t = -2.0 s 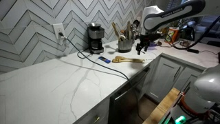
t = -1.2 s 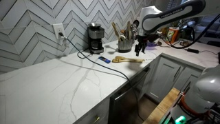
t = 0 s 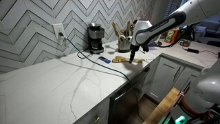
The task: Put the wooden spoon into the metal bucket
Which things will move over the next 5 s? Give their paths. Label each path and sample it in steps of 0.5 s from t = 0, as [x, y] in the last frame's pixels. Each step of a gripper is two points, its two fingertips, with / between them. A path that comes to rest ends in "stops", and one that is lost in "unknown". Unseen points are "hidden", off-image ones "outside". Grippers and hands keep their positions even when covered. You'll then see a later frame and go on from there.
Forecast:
wooden slotted spoon: [126, 61] [126, 61] [126, 61] [126, 61] [127, 61] [127, 61] [127, 59] [127, 50] [129, 37] [129, 30] [129, 27]
gripper: [131, 58]/[130, 63] [129, 58]/[129, 64] [127, 59]/[127, 63] [126, 60]/[126, 62] [125, 60]/[126, 62] [126, 61]/[126, 62] [126, 61]/[127, 62] [125, 48]/[125, 49] [129, 34]/[128, 35] [129, 29]/[127, 29] [129, 27]/[127, 27]

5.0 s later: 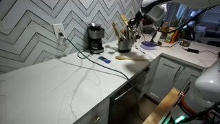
wooden slotted spoon: [129, 27] [130, 23] [131, 21] [131, 24] [130, 28] [130, 31] [130, 32] stops
gripper: [129, 27]/[127, 27] [130, 23]/[128, 23] [131, 20]/[129, 20] [132, 24]/[130, 24] [132, 27]/[130, 27] [131, 29]/[130, 30] [131, 30]/[129, 30] [132, 30]/[129, 31] [134, 25]/[128, 26] [141, 26]/[134, 28] [146, 29]/[140, 31]

